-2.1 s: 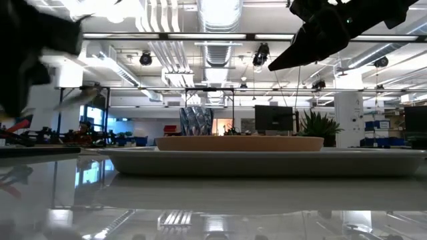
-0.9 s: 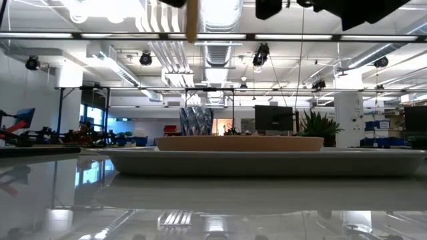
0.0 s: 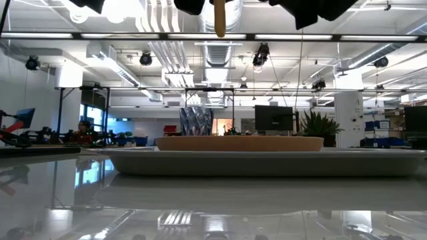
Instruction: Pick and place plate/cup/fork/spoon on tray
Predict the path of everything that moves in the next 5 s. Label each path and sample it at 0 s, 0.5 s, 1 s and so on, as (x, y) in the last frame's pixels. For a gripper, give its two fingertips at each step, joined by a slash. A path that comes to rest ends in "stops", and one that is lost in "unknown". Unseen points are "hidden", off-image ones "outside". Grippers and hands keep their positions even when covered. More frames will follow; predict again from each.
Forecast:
metal spoon with wooden handle: (220, 11) (219, 13) (222, 12) (243, 7) (253, 41) (270, 89) (268, 113) (265, 127) hidden hidden hidden
robot's left gripper: outside outside outside outside (181, 1)/outside (154, 24)/(157, 17) (147, 18)/(149, 9) stops
robot's right gripper: outside outside outside outside outside (252, 85)/(252, 85) (251, 124)/(251, 124) (249, 131)/(249, 131) (247, 135)/(247, 135) (248, 139)/(248, 139) (268, 139)/(268, 139)

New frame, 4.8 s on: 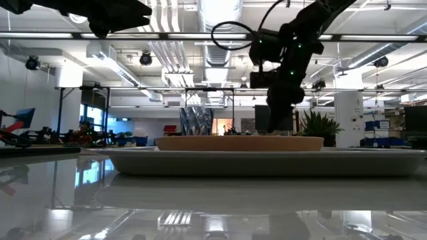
robot's left gripper: (147, 19)/(149, 11) (147, 19)/(149, 11) (147, 19)/(149, 11) (147, 19)/(149, 11) (147, 19)/(149, 11) (147, 19)/(149, 11) (147, 19)/(149, 11) (147, 19)/(149, 11) (147, 19)/(149, 11) (147, 20)/(149, 12) (123, 21)/(122, 19)
robot's right gripper: (260, 133)/(260, 133) (247, 140)/(247, 140) (247, 155)/(247, 155) (254, 143)/(254, 143) (298, 145)/(298, 145) (284, 151)/(284, 151) (288, 159)/(288, 159) (288, 157)/(288, 157) (284, 154)/(284, 154) (279, 145)/(279, 145) (289, 69)/(289, 69)

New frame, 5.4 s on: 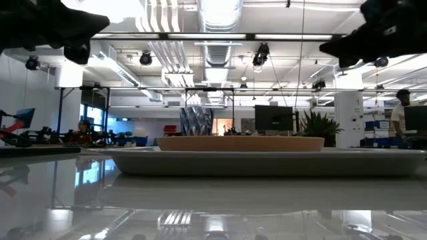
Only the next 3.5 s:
robot's left gripper: (107, 19)/(107, 19) (96, 31)/(96, 31) (100, 35)/(100, 35) (102, 41)/(102, 41) (105, 51)/(105, 51) (107, 63)/(107, 63) (108, 74)/(108, 74) (108, 83)/(108, 83)
robot's right gripper: (317, 50)/(317, 50) (334, 45)/(334, 45) (329, 52)/(329, 52) (327, 56)/(327, 56) stops

